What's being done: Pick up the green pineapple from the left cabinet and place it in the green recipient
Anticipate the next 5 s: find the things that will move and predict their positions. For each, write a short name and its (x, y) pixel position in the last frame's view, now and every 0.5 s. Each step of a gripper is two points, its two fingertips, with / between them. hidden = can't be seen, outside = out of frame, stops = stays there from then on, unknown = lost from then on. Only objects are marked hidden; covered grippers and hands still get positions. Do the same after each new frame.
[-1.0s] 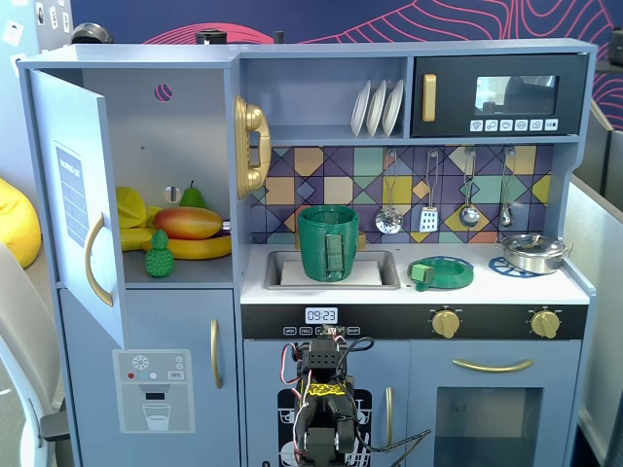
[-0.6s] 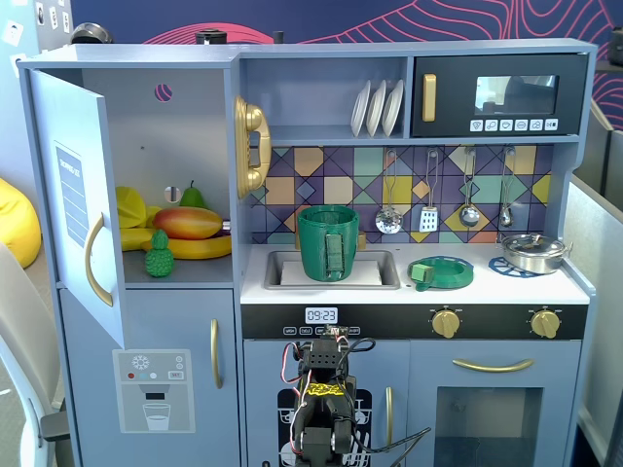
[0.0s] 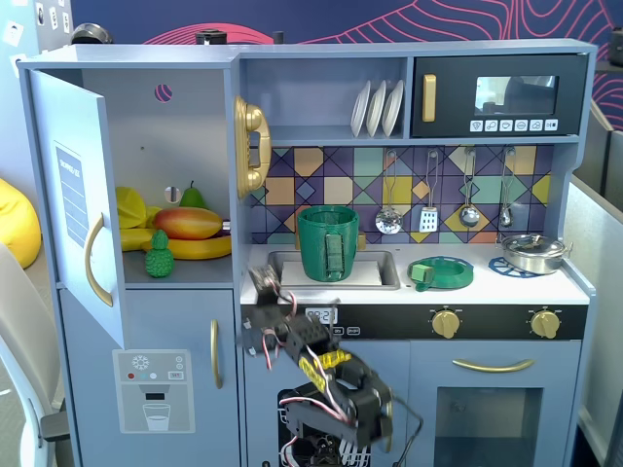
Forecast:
green toy pineapple: (159, 255) (159, 255) (159, 255) (159, 255) (159, 255) (159, 255) (161, 253) (181, 253) (227, 239) hidden hidden
gripper: (243, 329)/(243, 329) (205, 270)/(209, 291) (192, 251)/(194, 286) (181, 245)/(183, 280) (173, 244)/(176, 278) (166, 239)/(169, 272) (161, 241)/(163, 250) (173, 243)/(178, 251) (241, 227)/(245, 235) (326, 185)/(327, 193) (331, 174)/(333, 184)

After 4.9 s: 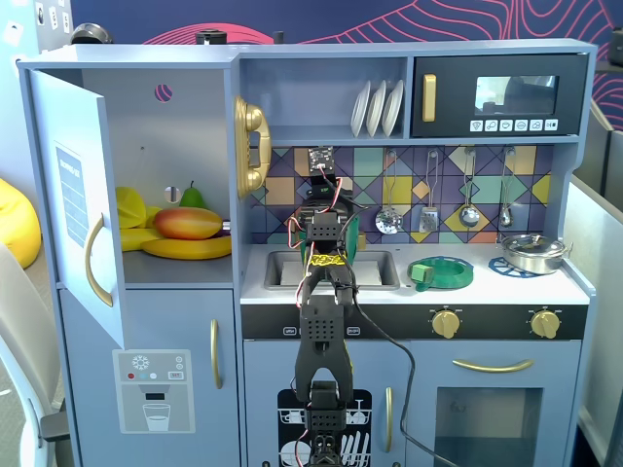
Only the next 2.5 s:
gripper: (331, 175)/(332, 183) (331, 173)/(333, 210) (323, 201)/(324, 240) (326, 334)/(325, 372) (326, 417)/(324, 435) (326, 425)/(325, 439)

